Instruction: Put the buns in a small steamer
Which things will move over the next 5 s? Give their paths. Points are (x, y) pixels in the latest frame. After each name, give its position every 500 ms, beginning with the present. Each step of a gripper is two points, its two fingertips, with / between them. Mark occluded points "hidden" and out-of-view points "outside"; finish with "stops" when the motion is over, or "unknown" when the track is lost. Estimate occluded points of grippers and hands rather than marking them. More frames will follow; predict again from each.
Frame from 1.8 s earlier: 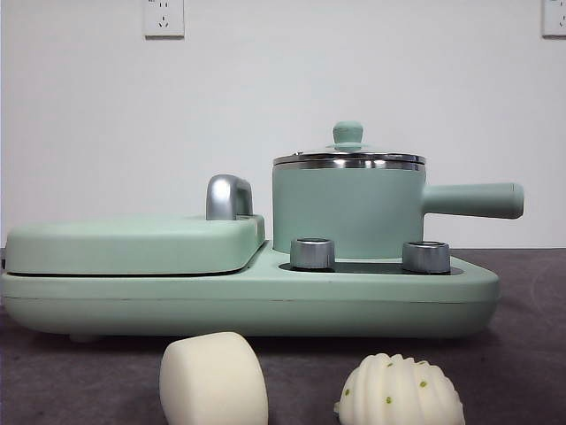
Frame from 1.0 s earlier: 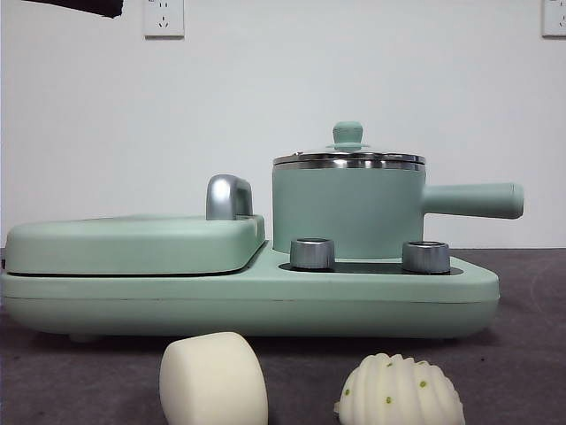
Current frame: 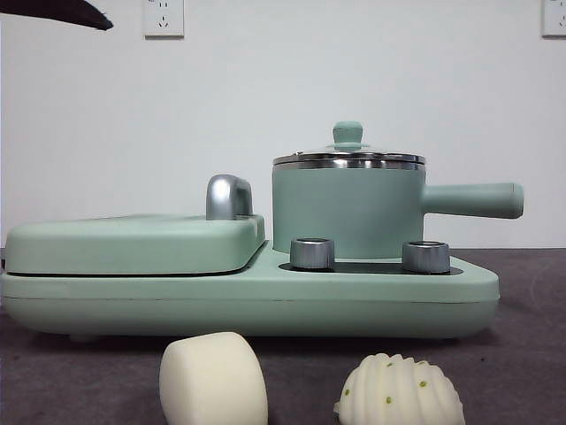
glass lid with green knob: (348, 151) (348, 151) (348, 151) (348, 151) (348, 151) (348, 151) (348, 151) (348, 151) (340, 115) (264, 98) (212, 99)
left gripper: (112, 26)/(146, 0) (186, 46)/(236, 1) (268, 112)/(322, 73) (322, 132)/(381, 114) (333, 146)/(379, 135) (339, 145)/(368, 141) (345, 86)/(369, 78) (340, 133)/(372, 130) (330, 104)/(364, 103) (256, 83)/(287, 83) (203, 85)/(233, 87)
right gripper: outside outside outside outside outside outside outside outside (495, 0)/(540, 9) (360, 1)/(438, 76) (222, 183)/(337, 230)

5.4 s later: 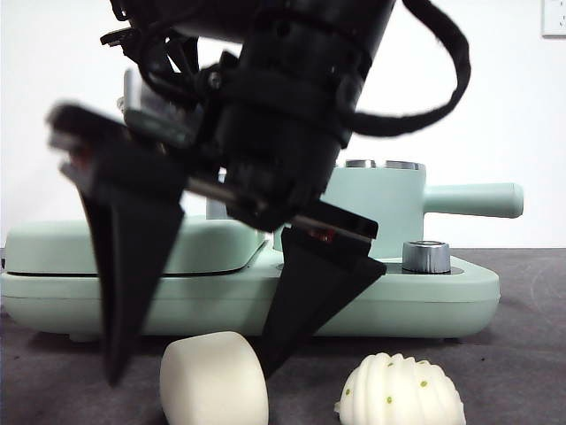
smooth white bun: (213, 384) (189, 317) (297, 137) hidden hidden hidden hidden hidden hidden hidden hidden
pleated bun with green specks: (400, 398) (400, 398) (400, 398) (400, 398) (400, 398) (400, 398) (400, 398) (400, 398) (410, 399) (381, 211) (369, 141)
right gripper: (113, 383)/(260, 377) (147, 309)/(227, 287) (273, 136)/(318, 128) (315, 166)/(346, 158) (305, 186)/(342, 183) (295, 157)/(345, 165) (324, 56)/(389, 88) (345, 254)/(443, 255) (370, 410)/(457, 389) (355, 231)/(421, 219) (349, 156)/(398, 149)

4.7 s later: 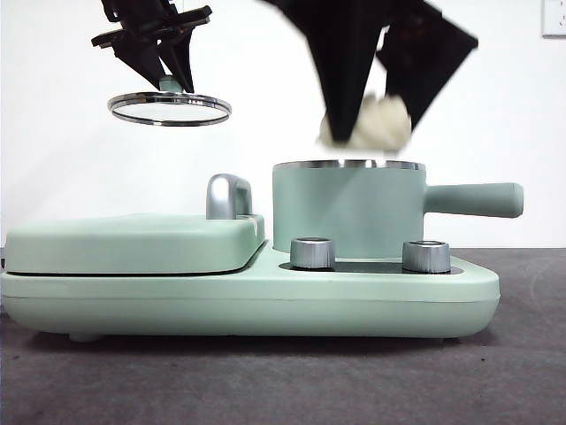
glass lid with green knob: (170, 105) (170, 105) (170, 105) (170, 105) (170, 105) (183, 105) (250, 99) (353, 75) (348, 116) (347, 132) (347, 144)
pleated bun with green specks: (365, 124) (370, 149) hidden hidden hidden hidden hidden hidden hidden hidden hidden
left gripper: (162, 91)/(193, 94) (162, 91)/(193, 94) (162, 91)/(193, 94) (162, 91)/(193, 94) (162, 91)/(193, 94) (175, 90)/(206, 92) (238, 78)/(273, 78) (334, 53)/(376, 51) (335, 101)/(372, 101) (335, 118)/(371, 119) (336, 133)/(371, 135)
right gripper: (340, 143)/(402, 135) (353, 161)/(397, 156) (353, 195)/(393, 190) (343, 205)/(393, 206) (333, 147)/(389, 153) outside outside outside outside outside outside

